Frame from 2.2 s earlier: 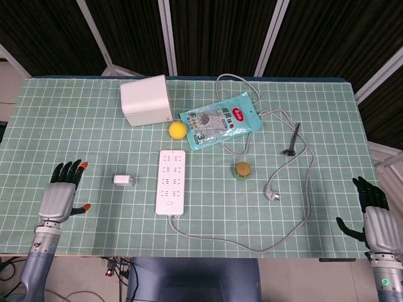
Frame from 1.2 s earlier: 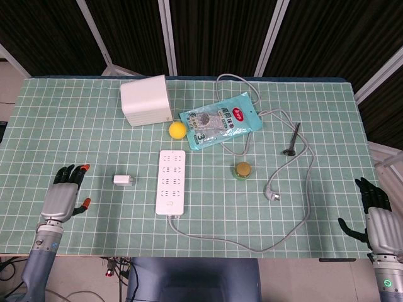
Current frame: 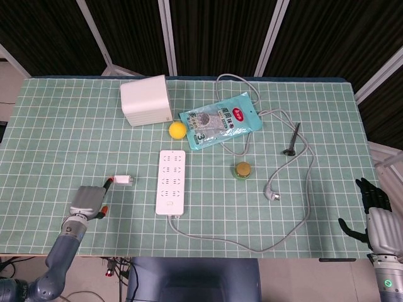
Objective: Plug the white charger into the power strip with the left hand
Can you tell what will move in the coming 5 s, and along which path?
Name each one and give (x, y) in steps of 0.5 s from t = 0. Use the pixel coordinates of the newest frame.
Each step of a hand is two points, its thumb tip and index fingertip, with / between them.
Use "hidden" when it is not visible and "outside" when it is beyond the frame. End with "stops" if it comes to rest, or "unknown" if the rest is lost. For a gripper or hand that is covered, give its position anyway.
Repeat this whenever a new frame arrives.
white charger: (123, 181) (129, 180) (135, 178) (140, 181) (139, 181) (139, 181) (139, 181) (139, 181) (139, 181) (139, 176) (145, 166)
left hand: (106, 208)/(112, 179) (113, 206)/(119, 179) (120, 203)/(128, 174) (126, 204)/(134, 174) (128, 205)/(134, 169) (127, 187)/(132, 162) (133, 188)/(138, 167) (138, 190)/(143, 171) (140, 189)/(144, 174) (139, 181)/(143, 169) (144, 172)/(149, 159)

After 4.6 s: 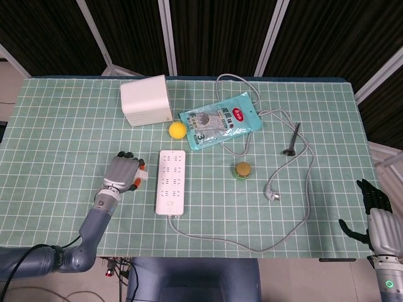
white charger: (139, 174) (146, 164) hidden hidden hidden hidden hidden hidden hidden hidden hidden
left hand: (139, 180)/(143, 167) (145, 170)/(150, 157) (153, 167)/(160, 155) (161, 169)/(167, 158) (162, 170)/(169, 160) (164, 172)/(171, 161) (165, 173)/(172, 162) (165, 174)/(172, 163) (165, 174)/(172, 164) (166, 175)/(173, 165) (168, 176)/(176, 156)

